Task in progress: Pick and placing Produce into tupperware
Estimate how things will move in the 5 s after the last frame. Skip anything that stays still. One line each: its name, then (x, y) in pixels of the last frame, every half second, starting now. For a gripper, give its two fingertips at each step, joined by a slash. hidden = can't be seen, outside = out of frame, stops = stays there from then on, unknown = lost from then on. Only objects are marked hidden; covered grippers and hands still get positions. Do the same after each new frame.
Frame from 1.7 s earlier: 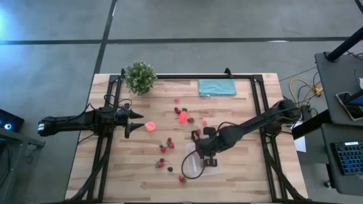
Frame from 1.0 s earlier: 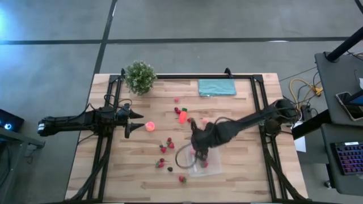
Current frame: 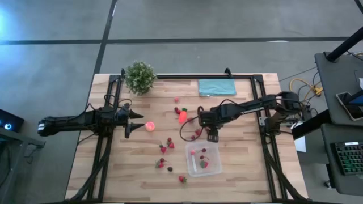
robot's right gripper: (209, 133)/(210, 126) (205, 132)/(209, 126) (205, 131)/(208, 124) (206, 132)/(209, 125) (206, 132)/(209, 126) (205, 132)/(207, 127) (208, 131)/(209, 128) (206, 128)/(207, 127) (208, 139)/(209, 137) (208, 150)/(210, 145) (203, 130)/(208, 123)

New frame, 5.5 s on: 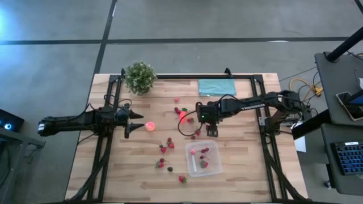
robot's right gripper: (207, 127)/(208, 119) (205, 127)/(205, 120) (204, 126)/(204, 120) (205, 124)/(205, 121) (201, 121)/(202, 119) (204, 140)/(204, 137) (201, 151)/(202, 147) (198, 153)/(201, 146) (197, 136)/(201, 128) (204, 134)/(206, 127) (201, 134)/(202, 127)

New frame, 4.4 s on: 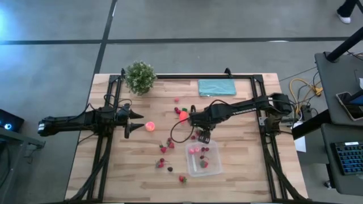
red strawberry: (198, 132) hidden hidden hidden hidden hidden hidden hidden hidden hidden (200, 155)
robot's right gripper: (203, 134)/(205, 126) (201, 134)/(202, 127) (199, 134)/(200, 127) (197, 134)/(199, 127) (195, 131)/(198, 124) (198, 132)/(200, 125) (199, 130)/(200, 127) (201, 134)/(203, 130) (205, 158)/(207, 153) (195, 144)/(199, 136) (196, 137)/(197, 129)

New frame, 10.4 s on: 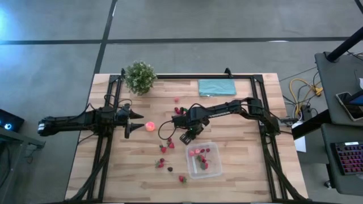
robot's right gripper: (193, 137)/(195, 135) (191, 134)/(193, 132) (204, 154)/(206, 152) (203, 155)/(210, 150) (198, 135)/(205, 127) (194, 120)/(196, 111) (191, 122)/(192, 114) (189, 124)/(191, 115) stops

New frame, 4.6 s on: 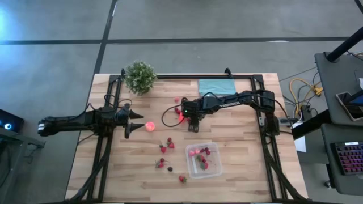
red strawberry: (190, 120) (193, 118) (196, 117) hidden (209, 158) stops
orange toy carrot: (182, 116) (182, 116) (182, 116) (182, 116) (182, 116) (185, 116) (198, 121) (212, 125) (222, 127) (219, 122) (217, 119)
robot's right gripper: (191, 123)/(192, 118) (189, 121)/(190, 117) (201, 125)/(202, 120) (207, 157)/(208, 151) (192, 136)/(196, 126) (180, 117)/(176, 107) (183, 115)/(183, 105) (212, 116)/(220, 110) (220, 128)/(229, 126) (217, 128)/(225, 123) (209, 117)/(215, 109)

